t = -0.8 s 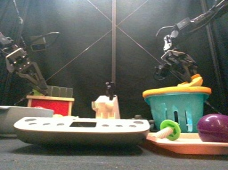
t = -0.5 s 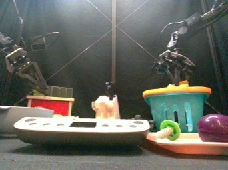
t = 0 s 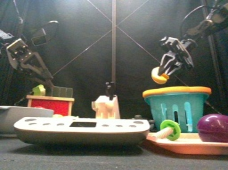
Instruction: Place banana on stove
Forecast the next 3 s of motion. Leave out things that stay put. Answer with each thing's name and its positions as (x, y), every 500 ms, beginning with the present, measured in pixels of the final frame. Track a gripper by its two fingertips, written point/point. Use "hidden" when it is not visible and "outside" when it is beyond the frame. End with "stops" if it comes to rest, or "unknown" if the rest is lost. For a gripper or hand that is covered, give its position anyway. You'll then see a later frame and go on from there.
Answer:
yellow toy banana: (159, 76) (144, 66) (113, 68) (102, 80) (97, 94) (91, 104) (85, 105)
robot's left gripper: (52, 79)/(49, 71) (63, 50)/(53, 33) (58, 54)/(48, 34) (49, 45)/(31, 20) (50, 55)/(33, 29) stops
robot's right gripper: (157, 68)/(162, 74) (146, 60)/(148, 68) (124, 53)/(122, 65) (111, 93)/(112, 99) (108, 96)/(109, 101) (110, 94)/(111, 101) (114, 95)/(113, 103)

